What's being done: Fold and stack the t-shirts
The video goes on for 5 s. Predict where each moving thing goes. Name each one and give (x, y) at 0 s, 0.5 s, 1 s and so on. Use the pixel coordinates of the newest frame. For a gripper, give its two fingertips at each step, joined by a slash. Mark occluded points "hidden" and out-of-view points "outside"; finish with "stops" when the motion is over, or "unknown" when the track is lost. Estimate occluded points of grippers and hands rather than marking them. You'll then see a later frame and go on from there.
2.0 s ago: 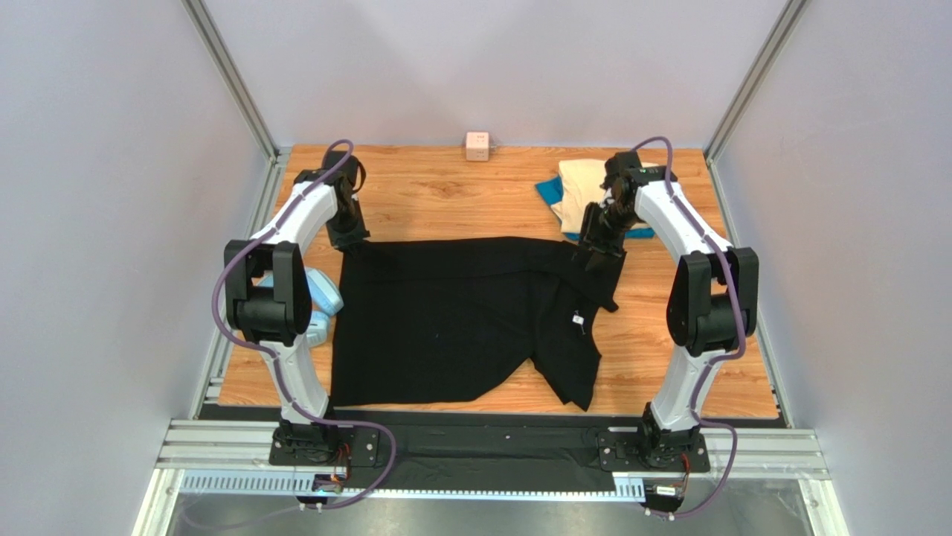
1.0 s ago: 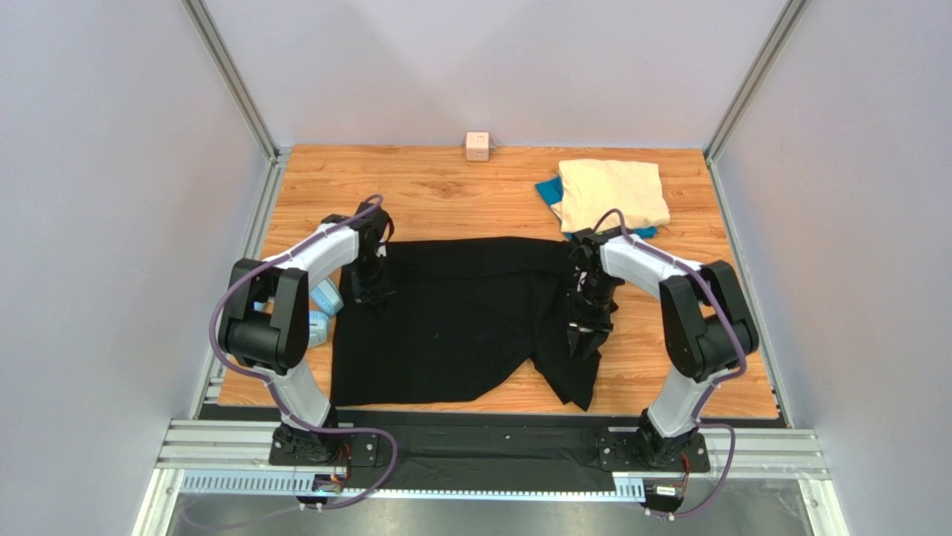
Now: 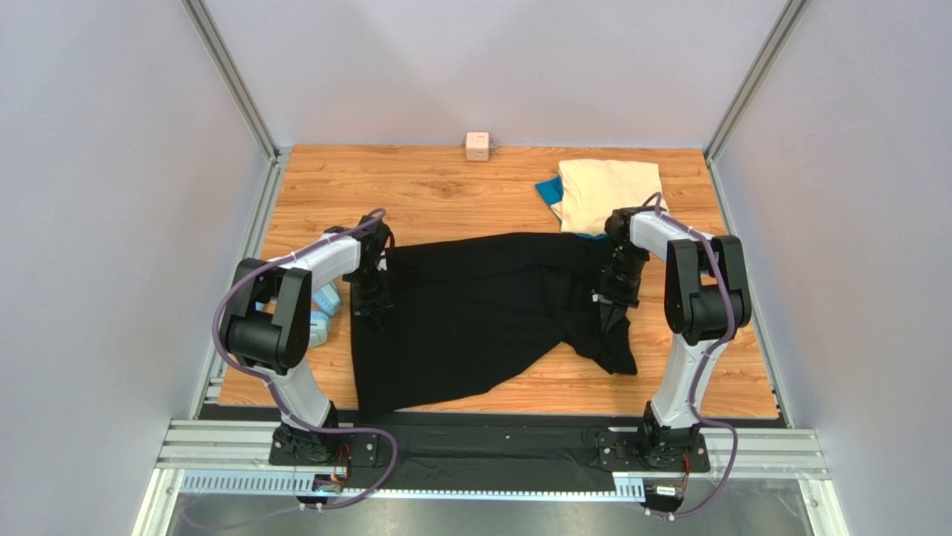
robot's left gripper: (382, 327)/(382, 327) (380, 328)/(380, 328) (369, 341)/(369, 341) (367, 329)/(368, 329) (405, 331)/(407, 331) (418, 367)/(418, 367) (402, 380)/(402, 380) (395, 379)/(395, 379) (394, 388)/(394, 388) (397, 378)/(398, 378) (449, 338)/(449, 338)
robot's right gripper: (605, 331)/(605, 331) (606, 325)/(606, 325) (627, 311)/(627, 311) (631, 289)/(631, 289) (625, 301)/(625, 301) (621, 302)/(622, 303) (617, 301)/(617, 301) (624, 299)/(625, 299) (641, 295)/(642, 295) (643, 281)/(648, 285) (601, 292)/(607, 295)

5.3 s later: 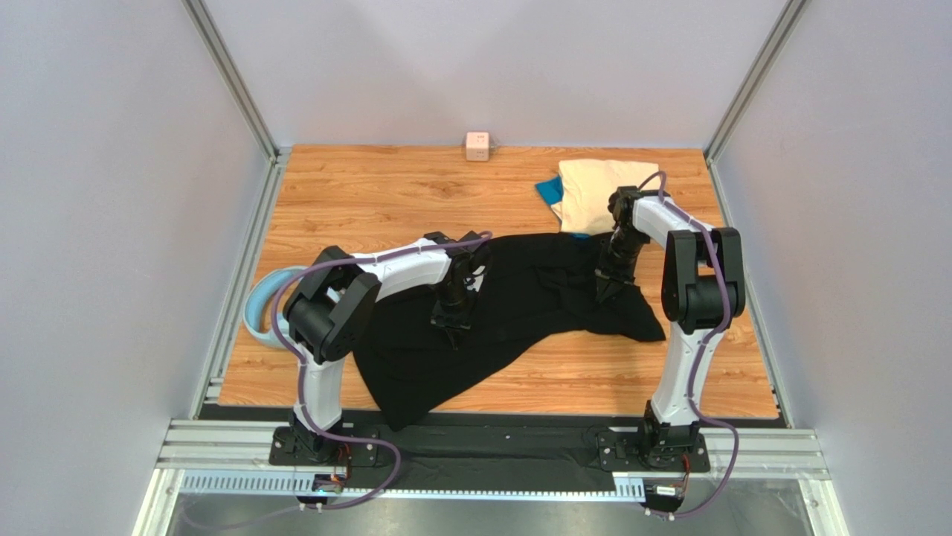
robot's left gripper: (457, 346)/(457, 346) (444, 370)/(444, 370) (422, 368)/(422, 368) (409, 350)/(409, 350) (417, 290)/(419, 290) (418, 284)/(418, 284) (409, 292)/(409, 292) (413, 260)/(413, 260) (408, 270)/(408, 270) (406, 295)/(406, 295) (416, 266)/(416, 266)
robot's right gripper: (600, 301)/(600, 301) (616, 293)/(616, 293) (618, 285)/(618, 285) (630, 270)/(633, 272) (601, 276)/(605, 278) (583, 234)/(586, 235) (582, 263)/(582, 263) (583, 268)/(583, 268) (603, 287)/(603, 287) (605, 275)/(605, 275) (600, 273)/(600, 273)

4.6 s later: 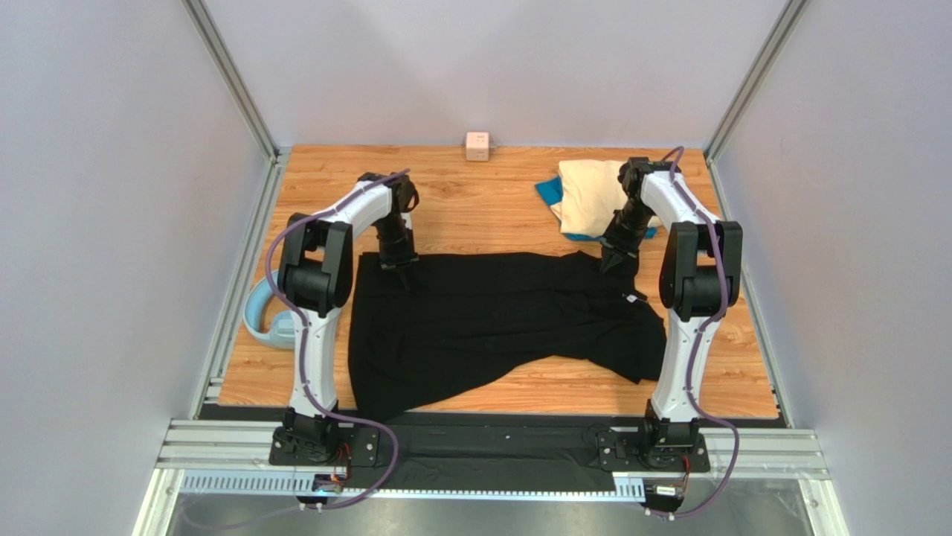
robot's left gripper: (408, 288)/(408, 288) (416, 264)/(416, 264) (413, 268)/(413, 268) (411, 309)/(411, 309) (458, 338)/(458, 338) (477, 351)/(477, 351) (466, 374)/(466, 374) (458, 375)/(458, 375) (507, 329)/(508, 329) (523, 364)/(523, 364) (497, 388)/(497, 388)
robot's right gripper: (604, 271)/(604, 271) (599, 266)/(599, 266) (603, 247)/(605, 247) (601, 249)/(605, 251) (576, 299)/(577, 299) (555, 307)/(555, 307) (556, 296)/(556, 296) (554, 290)/(555, 290) (559, 270)/(561, 271) (581, 323)/(582, 323) (582, 328)/(582, 328)

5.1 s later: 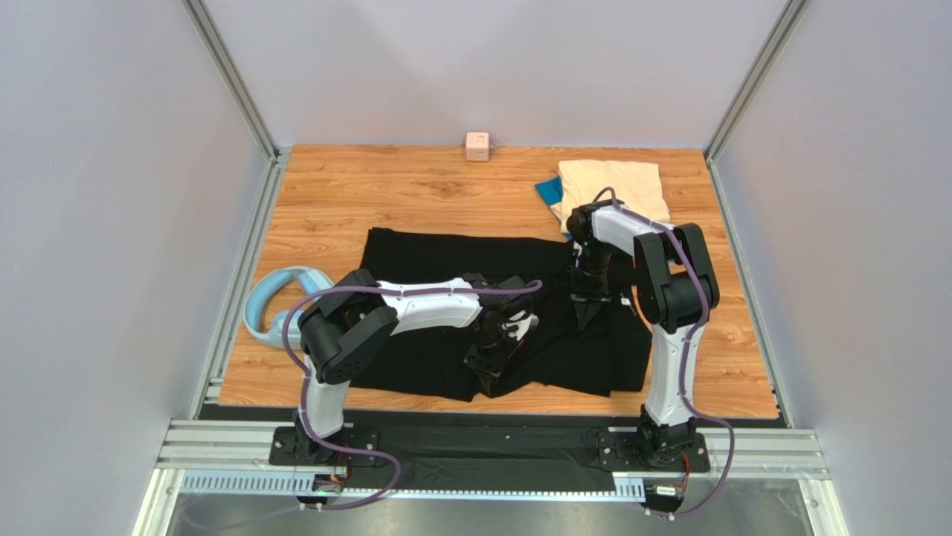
robot's left gripper: (492, 393)/(492, 393) (500, 375)/(502, 376) (559, 369)/(560, 369) (557, 373)/(559, 375) (499, 316)/(501, 317) (496, 329)/(498, 330) (483, 330)/(485, 331) stops
robot's right gripper: (582, 328)/(582, 328) (583, 313)/(584, 314) (598, 304)/(598, 304) (600, 309)/(605, 311) (616, 356)/(623, 362) (606, 384)/(618, 394) (604, 386)/(615, 396) (615, 388)/(627, 398) (616, 389)/(625, 397) (615, 389)/(622, 395) (615, 392)/(615, 392)

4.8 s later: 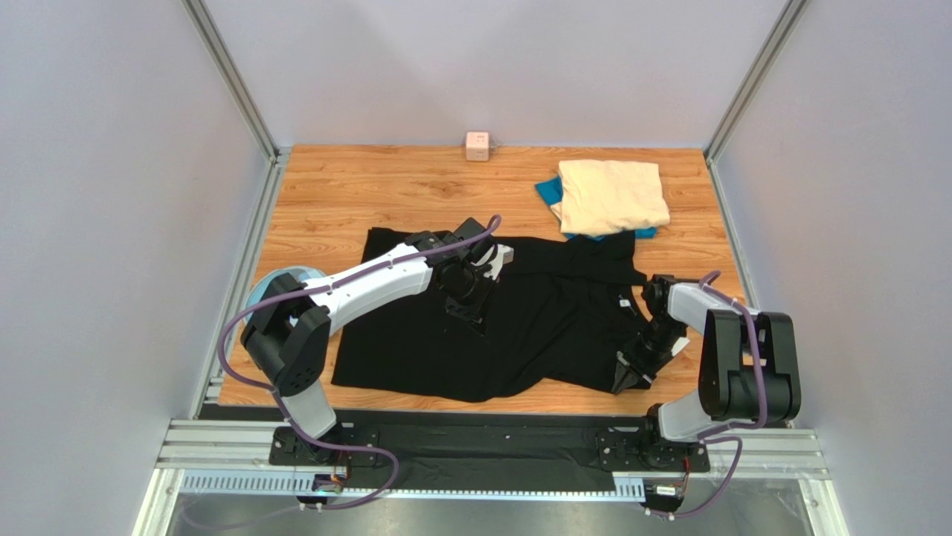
black t-shirt: (495, 314) (492, 313) (489, 310) (488, 308) (488, 308) (488, 308) (488, 307) (488, 306) (490, 301) (492, 296) (495, 292)
robot's left gripper: (483, 331)/(485, 332) (481, 334)/(483, 335) (482, 334)/(484, 334) (465, 321)/(467, 322) (414, 308)/(420, 308) (366, 332)/(374, 330) (348, 357)/(357, 353) (331, 364)/(343, 357) stops
robot's right gripper: (615, 392)/(615, 392) (617, 374)/(617, 374) (617, 340)/(617, 340) (610, 305)/(610, 305) (608, 299)/(608, 299) (612, 297)/(612, 297) (615, 281)/(615, 281) (615, 267)/(615, 267) (620, 242)/(620, 242) (621, 221)/(621, 221) (621, 213)/(621, 213)

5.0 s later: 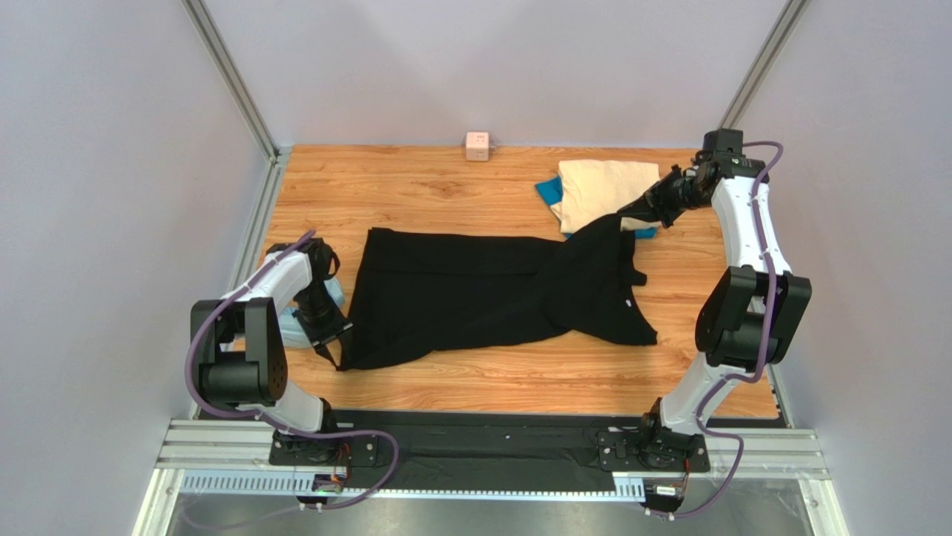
robot's left gripper: (335, 364)/(347, 357) (337, 362)/(350, 357) (343, 362)/(348, 360) (342, 356)/(342, 356) (332, 353)/(342, 350) (338, 367)/(350, 364) (339, 367)/(351, 364) (346, 363)/(346, 363) (346, 347)/(346, 347) (342, 314)/(342, 314) (318, 288)/(318, 288)
robot's right gripper: (621, 213)/(621, 213) (621, 212)/(621, 212) (619, 215)/(619, 215) (619, 214)/(619, 214) (619, 217)/(619, 217) (618, 218)/(618, 218) (618, 216)/(618, 216) (618, 216)/(618, 216) (619, 215)/(619, 215) (625, 216)/(625, 216) (637, 255)/(637, 255)

